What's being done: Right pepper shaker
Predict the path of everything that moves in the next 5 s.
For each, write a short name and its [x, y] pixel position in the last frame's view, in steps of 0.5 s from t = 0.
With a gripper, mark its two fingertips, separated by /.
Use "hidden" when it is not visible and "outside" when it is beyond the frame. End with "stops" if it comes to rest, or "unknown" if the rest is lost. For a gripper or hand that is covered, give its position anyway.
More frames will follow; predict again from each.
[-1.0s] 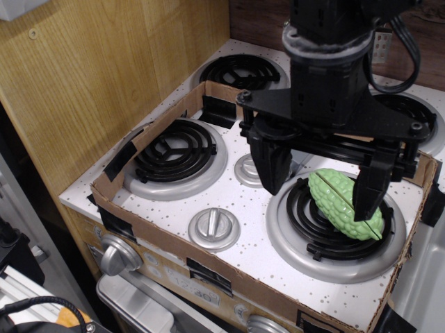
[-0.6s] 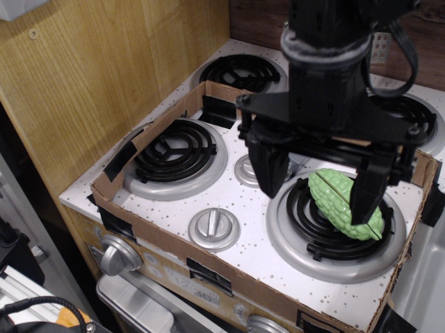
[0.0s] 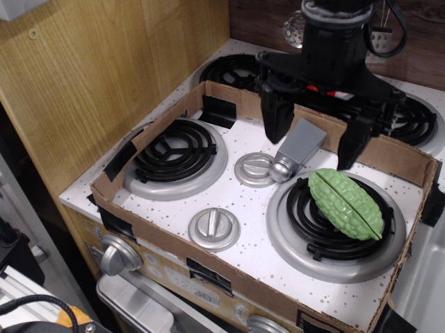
gray pepper shaker with silver cap: [298, 149] [298, 149] [298, 149] [298, 149] [298, 149] [297, 150] [292, 151] [282, 151] [247, 134] [235, 140] [217, 154]
black robot gripper: [274, 144]/[343, 170] [271, 134]/[329, 160] [271, 126]/[323, 147] [265, 132]/[313, 153] [265, 143]/[311, 163] [269, 148]/[312, 167] [274, 148]/[308, 164] [266, 149]/[300, 164] [230, 135]/[265, 148] [215, 141]/[254, 152] [194, 160]/[235, 165]

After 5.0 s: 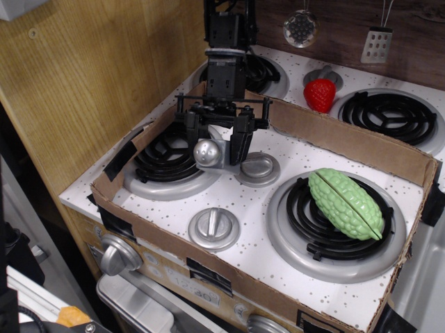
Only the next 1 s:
gray pepper shaker with silver cap: [217, 154] [225, 181] [227, 182]
black robot gripper: [194, 160]/[235, 165] [203, 188]/[246, 189] [206, 191]/[248, 189]

